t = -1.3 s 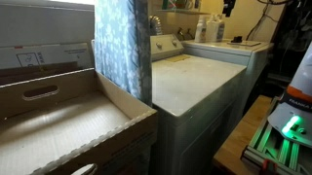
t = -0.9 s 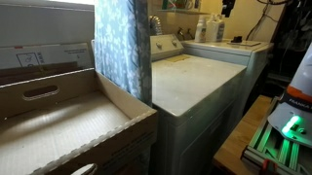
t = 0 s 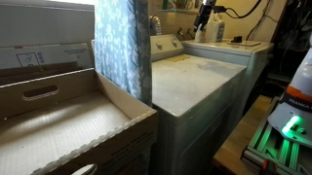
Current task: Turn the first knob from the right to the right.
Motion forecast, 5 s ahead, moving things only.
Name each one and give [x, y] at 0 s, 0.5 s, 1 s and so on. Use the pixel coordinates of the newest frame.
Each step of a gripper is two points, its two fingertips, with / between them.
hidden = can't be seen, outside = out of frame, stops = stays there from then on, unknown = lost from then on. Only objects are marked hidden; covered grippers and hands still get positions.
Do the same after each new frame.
gripper: [201, 31]/[195, 32] [198, 31]/[192, 32] [188, 34]/[182, 36] [183, 39]/[176, 40] [178, 40]/[173, 41] [176, 42]/[173, 43] stops

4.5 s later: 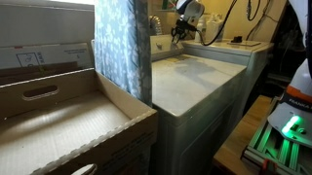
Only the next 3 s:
gripper: [177, 43]/[173, 42] [177, 43]/[173, 41] [177, 43]/[173, 41] [179, 43]/[173, 40] [180, 38]/[172, 33] [183, 32]/[173, 28] [187, 30]/[176, 26]

